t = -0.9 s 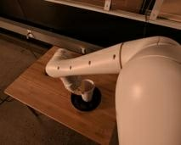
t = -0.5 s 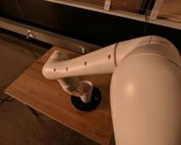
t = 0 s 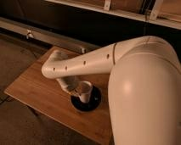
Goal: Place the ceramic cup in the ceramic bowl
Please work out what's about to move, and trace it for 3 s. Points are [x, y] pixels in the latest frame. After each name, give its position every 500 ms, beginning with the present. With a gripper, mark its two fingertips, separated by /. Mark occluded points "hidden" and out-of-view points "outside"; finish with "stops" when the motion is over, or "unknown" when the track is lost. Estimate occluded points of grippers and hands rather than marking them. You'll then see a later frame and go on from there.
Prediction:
robot's right gripper: [73, 99]/[83, 90] [70, 100]/[86, 86] [70, 100]/[86, 86] [67, 94]/[84, 80] [57, 85]/[77, 74] stops

